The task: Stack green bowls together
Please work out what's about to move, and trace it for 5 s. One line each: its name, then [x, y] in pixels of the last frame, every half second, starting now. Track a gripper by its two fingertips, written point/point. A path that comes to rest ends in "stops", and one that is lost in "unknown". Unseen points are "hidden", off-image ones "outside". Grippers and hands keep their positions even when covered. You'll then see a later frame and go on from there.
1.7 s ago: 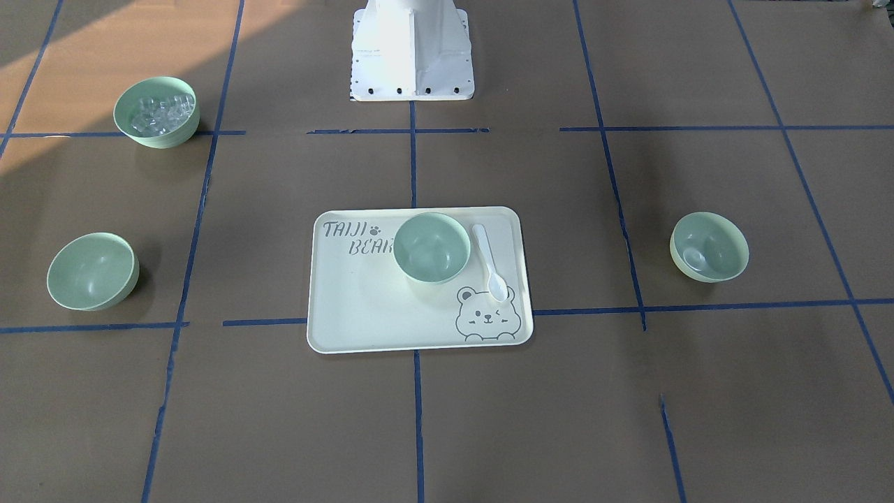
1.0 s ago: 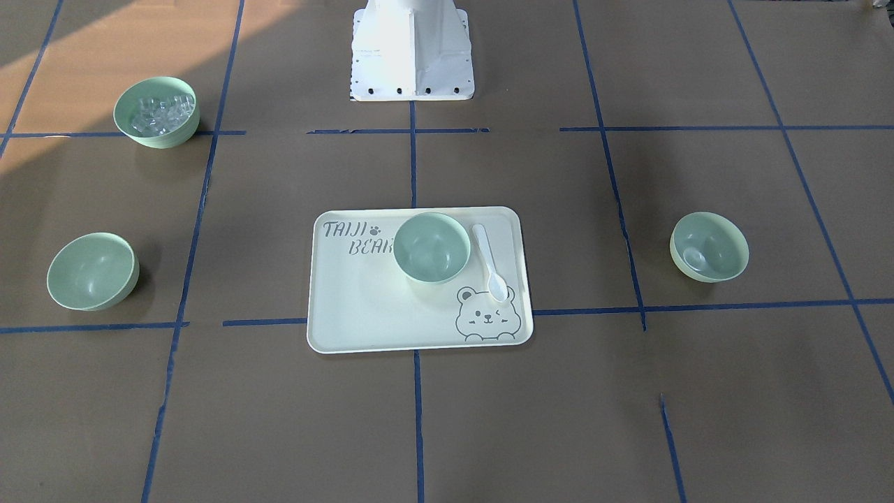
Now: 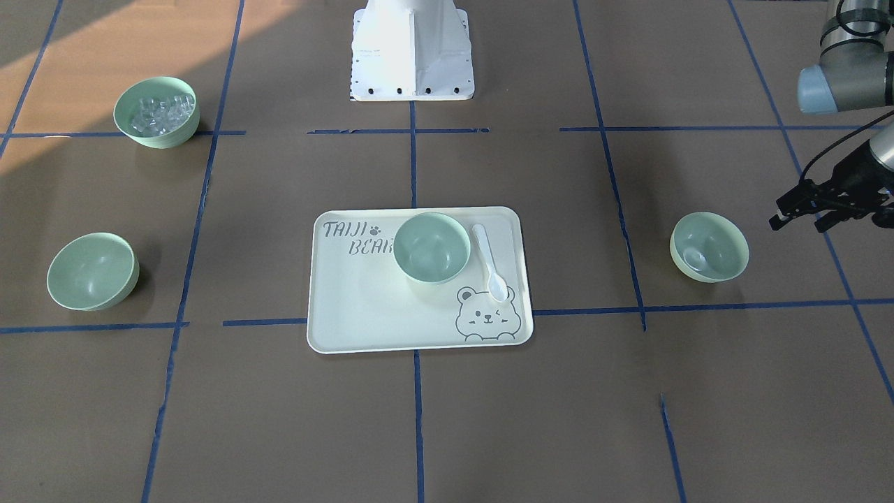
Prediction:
empty green bowl: [710, 247] [707, 244] [705, 241] [697, 238] [668, 231] [638, 224] [606, 219] [569, 218] [532, 217] [496, 218] [461, 222]
robot's left gripper: [816, 229]/[773, 227] [772, 235]/[731, 234] [752, 242]/[719, 242] [727, 241]/[725, 241] [700, 217]/[698, 217] [666, 216]/[664, 216] [639, 218]/[636, 219] [619, 217]/[617, 218] [572, 213]/[570, 213] [509, 214]/[507, 215] [472, 217]/[470, 218]
robot's right gripper: outside outside outside outside outside [23, 259]/outside [66, 276]/[17, 280] [73, 278]/[41, 281] [73, 278]/[71, 278] [73, 281]/[72, 281] [74, 288]/[72, 288]

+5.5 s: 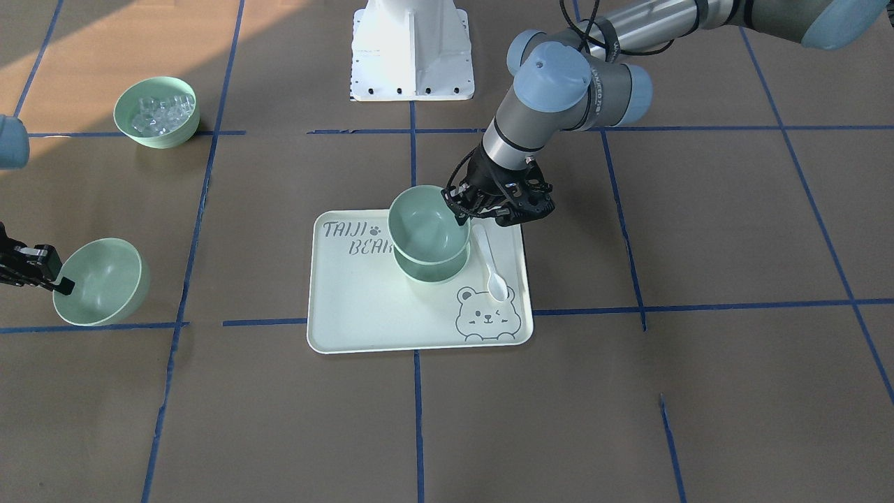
empty green bowl: [427, 225] [428, 227] [430, 230] [432, 236] [432, 241] stops
empty green bowl: [101, 281] [101, 281] [101, 281] [101, 281] [108, 282] [120, 284] [195, 273] [302, 254] [348, 244] [391, 235] [427, 229]
robot's left gripper: [462, 220]/[459, 220] [460, 219]/[458, 220] [464, 224]/[462, 225] [466, 230]/[464, 230] [469, 233]/[455, 235] [498, 234]/[455, 243] [551, 225]/[503, 232] [636, 231]/[584, 237] [715, 242]/[660, 246] [785, 245]/[726, 247] [820, 246]/[758, 247]
robot's right gripper: [72, 291]/[71, 291] [72, 290]/[70, 291] [72, 290]/[70, 290] [72, 289]/[70, 290] [72, 290]/[70, 290] [80, 292]/[78, 292] [158, 289]/[156, 289] [267, 267]/[265, 268] [350, 240]/[348, 241] [384, 238]/[382, 238] [393, 238]/[391, 239]

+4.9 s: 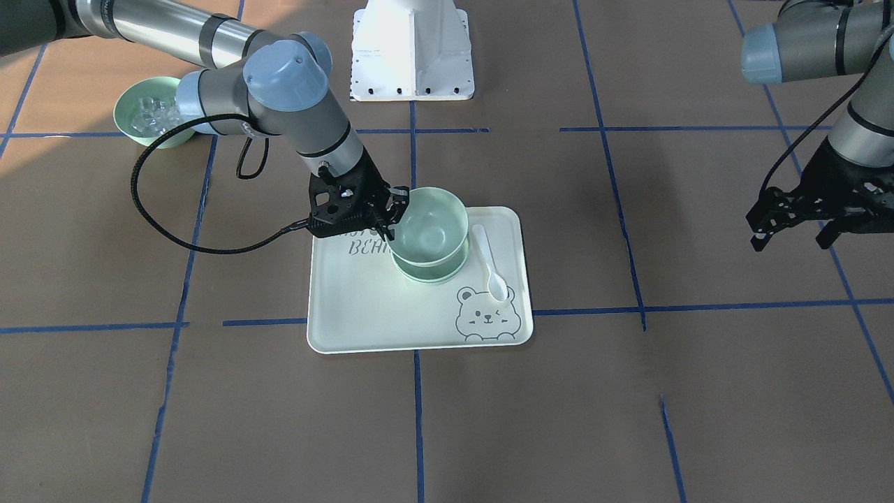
robot's left gripper: [818, 246]/[756, 247] [830, 245]/[768, 247] [840, 239]/[779, 239] [884, 223]/[823, 219] outside/[862, 202] outside/[891, 194] outside outside outside stops
robot's right gripper: [393, 238]/[391, 239] [407, 236]/[380, 241] [367, 236]/[312, 243] [215, 229]/[154, 241] [13, 230]/outside outside outside outside outside stops

